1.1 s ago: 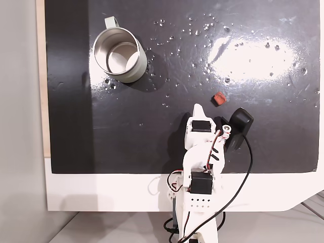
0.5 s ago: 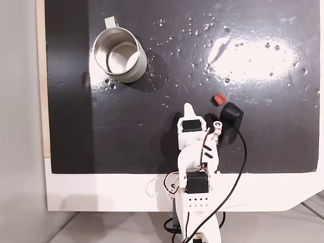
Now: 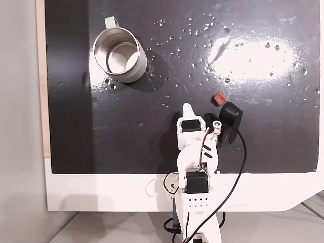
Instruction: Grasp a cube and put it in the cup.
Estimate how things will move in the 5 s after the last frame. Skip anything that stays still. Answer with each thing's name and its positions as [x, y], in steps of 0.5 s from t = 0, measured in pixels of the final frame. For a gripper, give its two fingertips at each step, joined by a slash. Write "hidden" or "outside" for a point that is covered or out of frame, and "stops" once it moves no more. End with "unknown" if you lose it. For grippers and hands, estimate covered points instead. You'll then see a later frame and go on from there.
gripper: [190, 105]/[190, 105] [196, 90]/[196, 90] [221, 84]/[221, 84] [230, 91]/[230, 91] [228, 98]/[228, 98] [226, 100]/[233, 91] [226, 103]/[241, 84] [220, 101]/[234, 82] [214, 104]/[226, 84] [213, 108]/[224, 89] [214, 109]/[221, 96]

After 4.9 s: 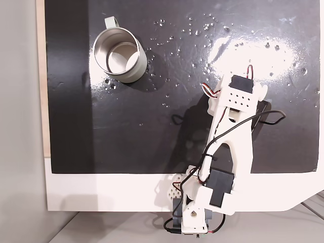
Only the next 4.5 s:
gripper: [214, 109]/[223, 94] [214, 109]/[217, 103] [214, 101]/[217, 94] [210, 89]/[213, 81] [202, 80]/[205, 72] [179, 56]/[181, 47] [154, 45]/[155, 37] [119, 51]/[118, 43] [118, 52]/[116, 42] [117, 52]/[112, 29]

